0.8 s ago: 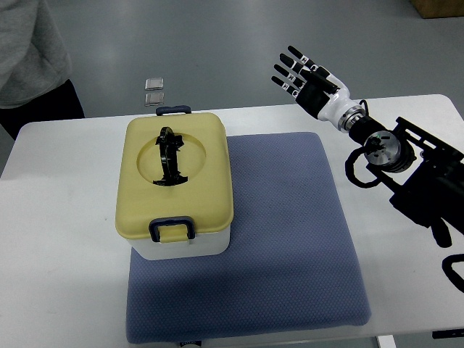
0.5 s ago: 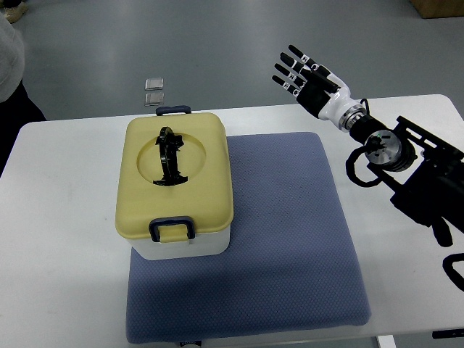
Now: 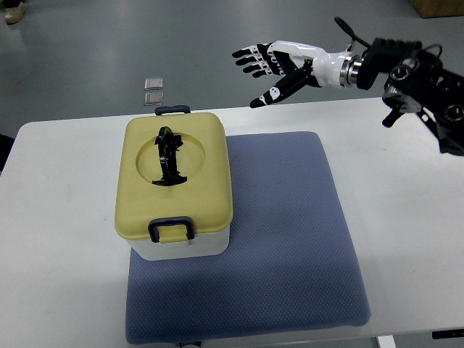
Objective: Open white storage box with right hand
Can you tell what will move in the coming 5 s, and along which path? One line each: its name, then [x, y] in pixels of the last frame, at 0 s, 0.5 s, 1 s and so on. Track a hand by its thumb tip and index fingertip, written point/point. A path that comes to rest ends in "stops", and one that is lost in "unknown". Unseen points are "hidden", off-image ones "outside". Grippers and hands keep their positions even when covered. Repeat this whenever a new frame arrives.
yellow lid with black handle: [175, 175] [175, 175] [175, 175] [175, 175] [167, 171] [164, 147] [307, 109] [321, 172] [289, 201] [288, 204] [287, 205]
five-fingered robot hand: [252, 105]/[233, 54] [219, 121]/[180, 71] [190, 138]/[134, 89] [177, 156]/[121, 116] [163, 152]/[129, 134] [177, 107]/[155, 102] [311, 77]/[291, 72] [336, 148]/[321, 143] [277, 182]/[256, 171] [300, 168]/[270, 119] [327, 86]/[306, 50]

